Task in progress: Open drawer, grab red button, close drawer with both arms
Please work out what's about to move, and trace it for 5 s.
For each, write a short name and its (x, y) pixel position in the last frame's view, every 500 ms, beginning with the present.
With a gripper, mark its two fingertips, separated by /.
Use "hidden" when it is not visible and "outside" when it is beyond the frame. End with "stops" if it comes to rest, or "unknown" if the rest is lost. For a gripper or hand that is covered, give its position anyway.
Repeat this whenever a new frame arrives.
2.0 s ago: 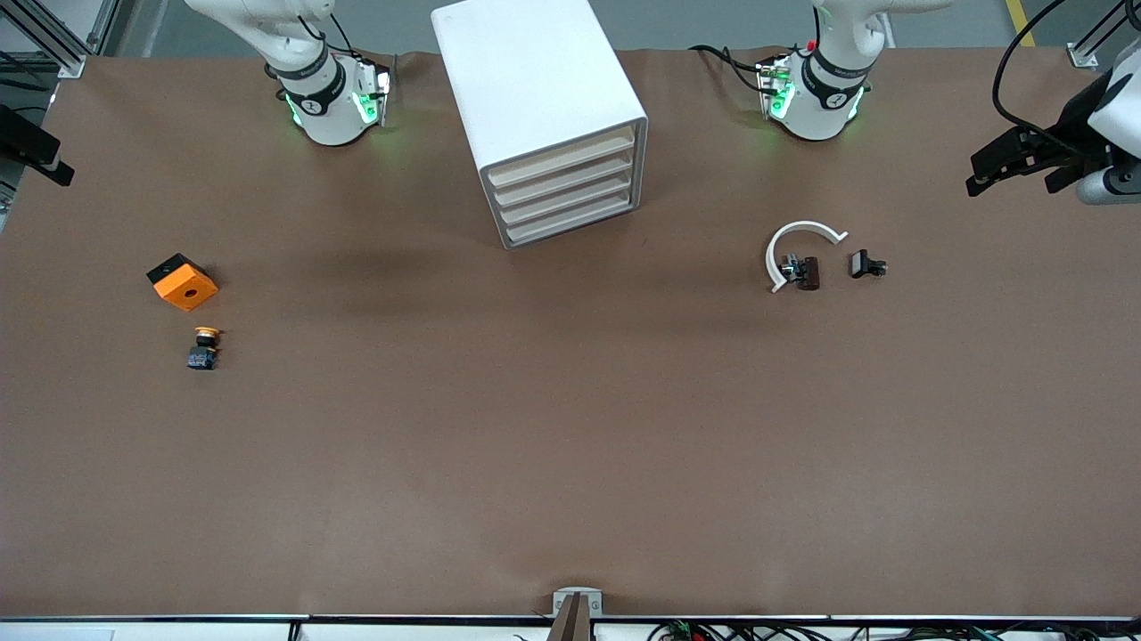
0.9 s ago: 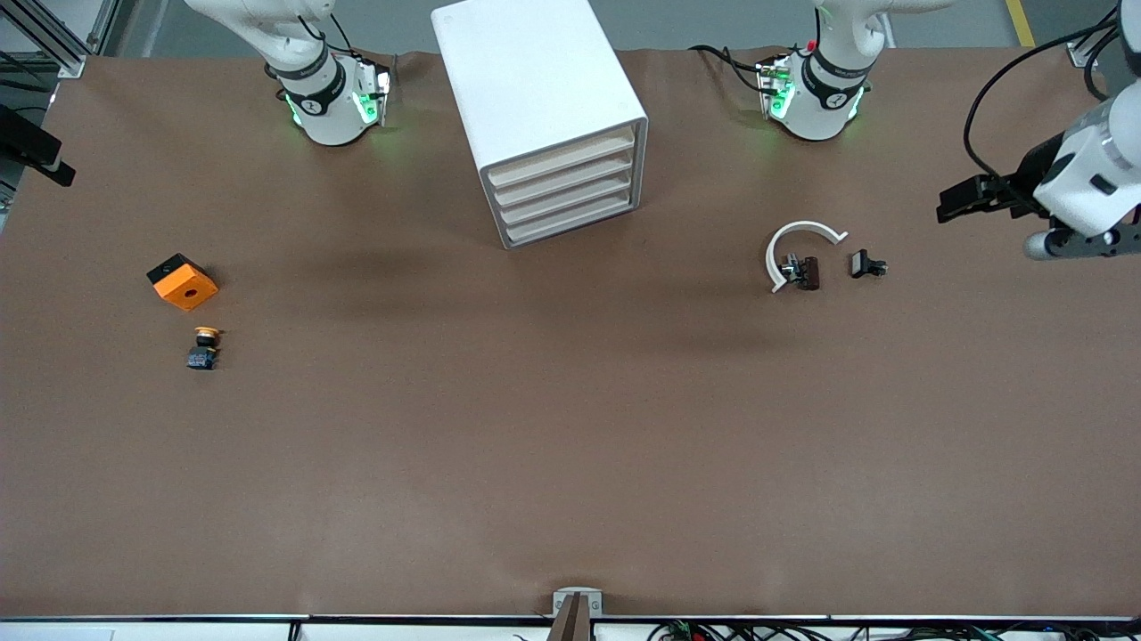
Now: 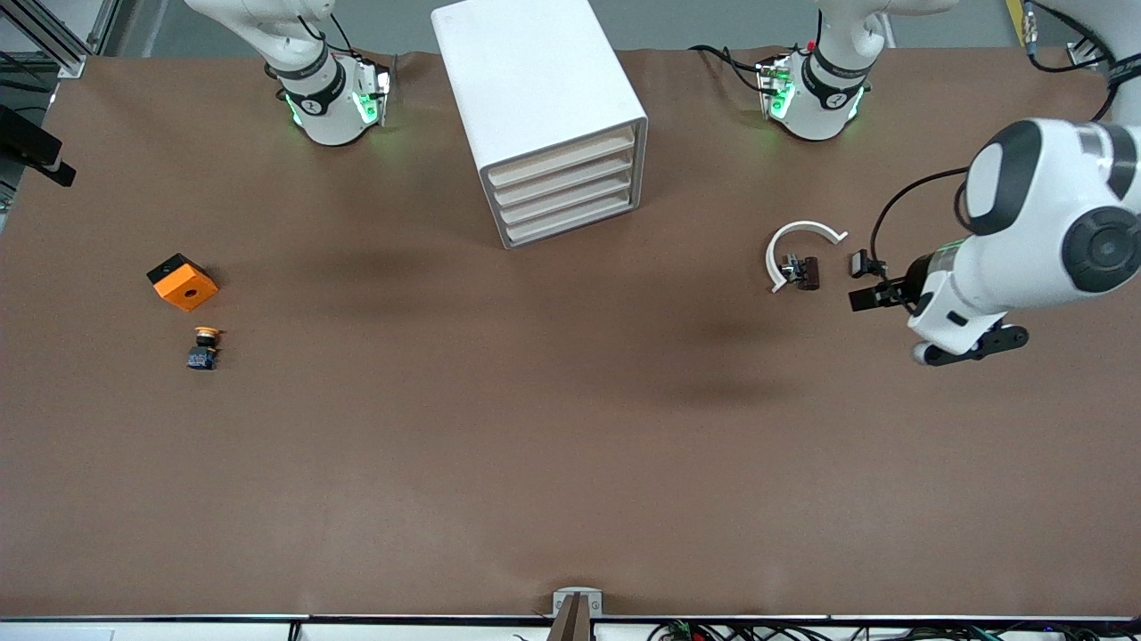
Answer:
robot's left gripper: (857, 301)/(914, 287) (802, 326)/(853, 305) (751, 331)/(792, 298) (716, 326)/(742, 285) (698, 300)/(717, 257) (681, 265)/(695, 223) (671, 248)/(682, 208) (658, 235)/(664, 201) (646, 222)/(650, 191) (632, 208)/(635, 179) (623, 192)/(623, 169)
robot's right gripper: outside/(71, 180) outside/(71, 180) outside/(70, 181) outside/(71, 186) (19, 216)/(91, 220) (39, 249)/(109, 254) (47, 253)/(115, 258) (92, 238)/(155, 257) (120, 226)/(180, 254) stops

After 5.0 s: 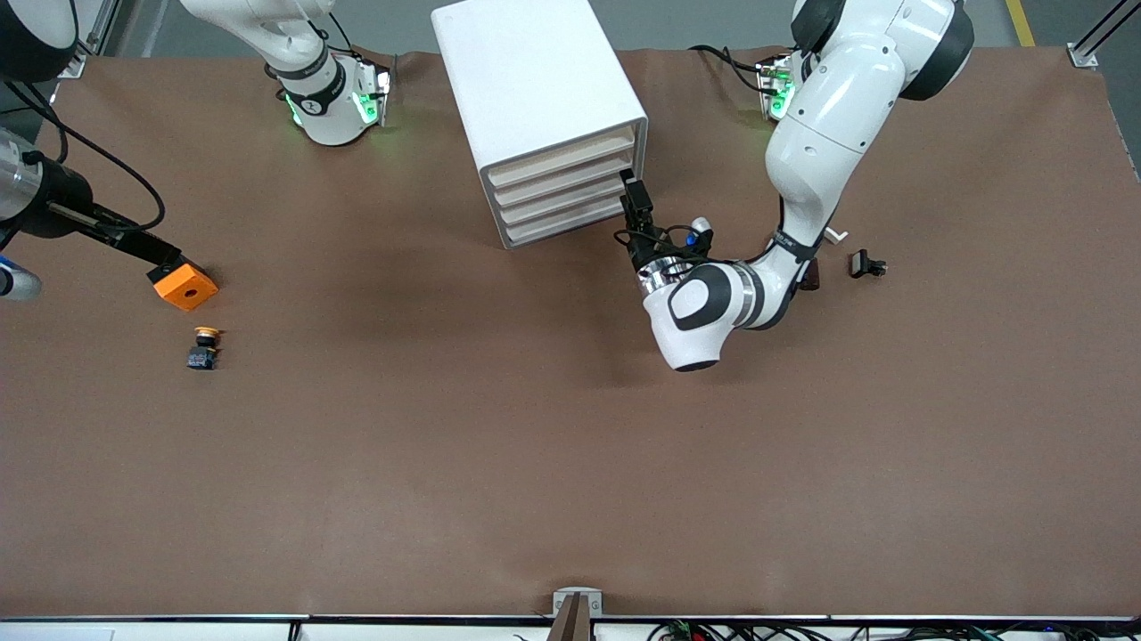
white cabinet drawer: (544, 119) (544, 119) (544, 119) (544, 119) (549, 132) (556, 150) (561, 165) (570, 184) (578, 205) stops
red push button with black body: hidden hidden hidden hidden hidden hidden (597, 179) (605, 198) (615, 220) stops
robot's left gripper: (624, 193)/(624, 170) (617, 182)/(616, 162) (614, 173)/(612, 156) (613, 163)/(612, 155) (613, 162)/(613, 158) (620, 175)/(619, 170) (630, 195)/(629, 191) (639, 215)/(639, 210) (656, 239)/(655, 233) (666, 251)/(665, 242) (669, 263)/(668, 238)
robot's right gripper: (116, 224)/(174, 256) (121, 223)/(177, 256) (127, 222)/(182, 257) (129, 222)/(184, 257) (129, 222)/(184, 257) (129, 222)/(184, 257) (129, 222)/(184, 257) (136, 221)/(189, 258) (187, 211)/(228, 258) (325, 196)/(357, 250) (456, 185)/(478, 239)

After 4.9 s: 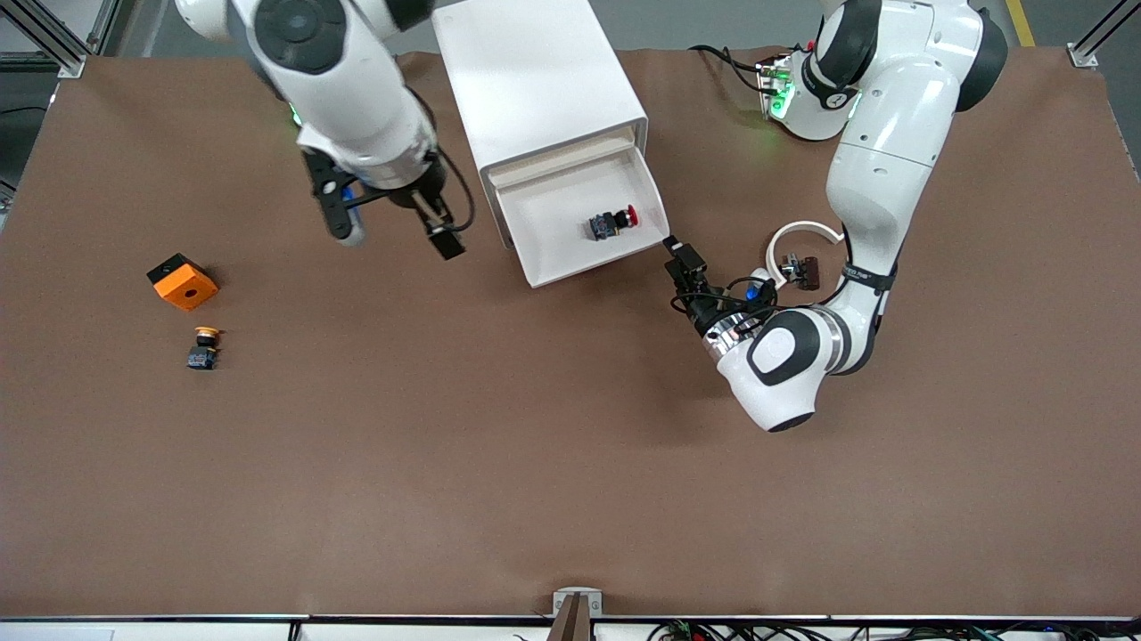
red push button with black body: (613, 223) (613, 223) (613, 223) (613, 223) (613, 223) (613, 223) (613, 223) (613, 223) (609, 224) (560, 238) (455, 262)
robot's left gripper: (668, 259)/(666, 238) (679, 272)/(677, 241) (704, 280)/(715, 237) (744, 318)/(772, 274) (750, 392)/(781, 350) (752, 422)/(792, 386) (723, 410)/(768, 378) (705, 399)/(752, 370) (705, 397)/(751, 368) (690, 390)/(738, 362) (650, 368)/(698, 342)
robot's right gripper: (433, 192)/(456, 247) (512, 165)/(532, 218) (576, 185)/(596, 233) (588, 192)/(609, 237) (593, 197)/(617, 239) (593, 201)/(617, 243) (588, 207)/(612, 248) (594, 220)/(608, 245) (593, 223)/(603, 242) (539, 236)/(553, 256) (432, 267)/(451, 285)

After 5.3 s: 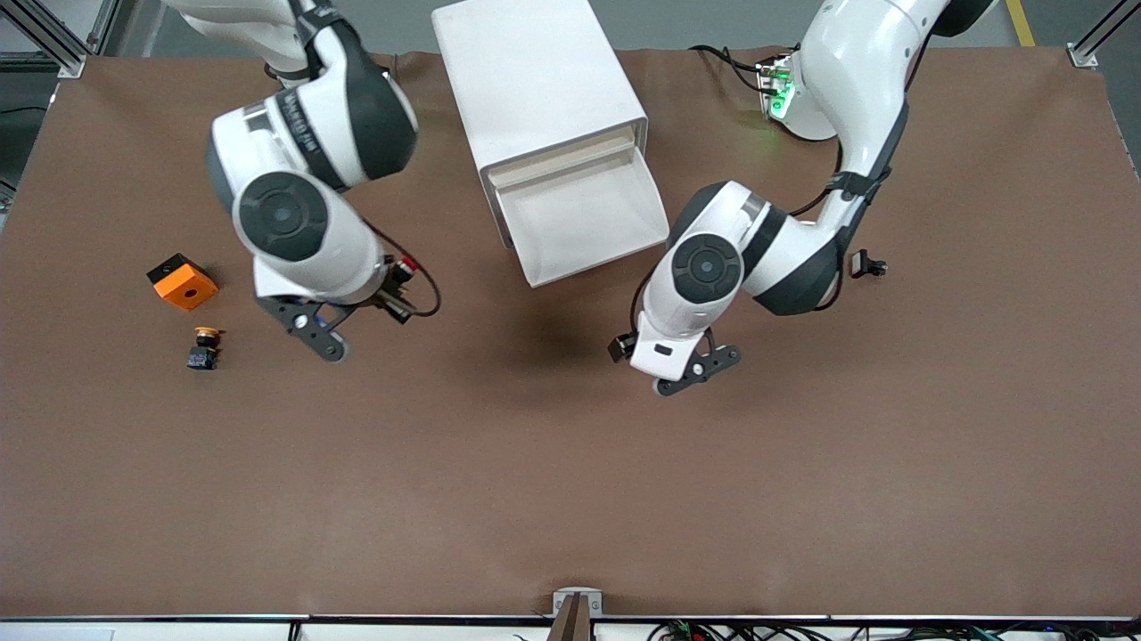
white cabinet drawer: (578, 207) (578, 207) (578, 207) (578, 207) (575, 202) (568, 185) (558, 158) (549, 132) (546, 125) stops
red push button with black body: (396, 276) (304, 310) (240, 328) (225, 340) (247, 347) stops
robot's left gripper: (625, 352)/(672, 330) (594, 325)/(640, 305) (590, 291)/(636, 273) (586, 283)/(630, 264) (583, 279)/(626, 259) (570, 264)/(612, 243) (556, 242)/(597, 222) (547, 226)/(587, 206) (546, 222)/(586, 202) stops
robot's right gripper: (373, 288)/(393, 305) (286, 324)/(308, 337) (225, 346)/(248, 351) (208, 358)/(230, 360) (241, 365)/(261, 366) (240, 363)/(260, 363) (237, 357)/(257, 358) (234, 356)/(254, 357) (225, 358)/(245, 359) (232, 357)/(252, 358) (228, 356)/(258, 358)

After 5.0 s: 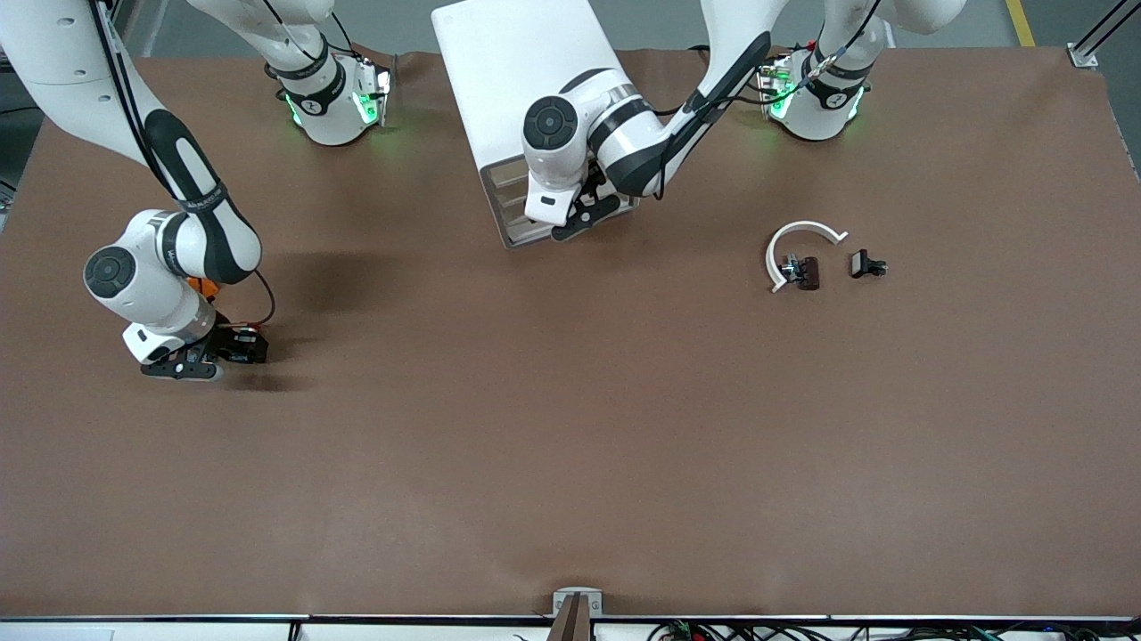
robot's left gripper: (546, 215)/(585, 193) (574, 257)/(614, 233) (631, 310)/(671, 285) (720, 347)/(766, 328) (861, 350)/(912, 340) (951, 305)/(1012, 298) (957, 266)/(1024, 260) (967, 263)/(1038, 259) (984, 243)/(1061, 240) (986, 222)/(1063, 218) (988, 221)/(1065, 218)
robot's right gripper: (229, 356)/(258, 358) (207, 362)/(253, 364) (136, 335)/(190, 338) (66, 293)/(128, 298) (44, 248)/(109, 258) (49, 247)/(116, 256) (36, 250)/(106, 257) (13, 237)/(86, 244) outside/(62, 226) outside/(71, 210) (14, 179)/(89, 182)

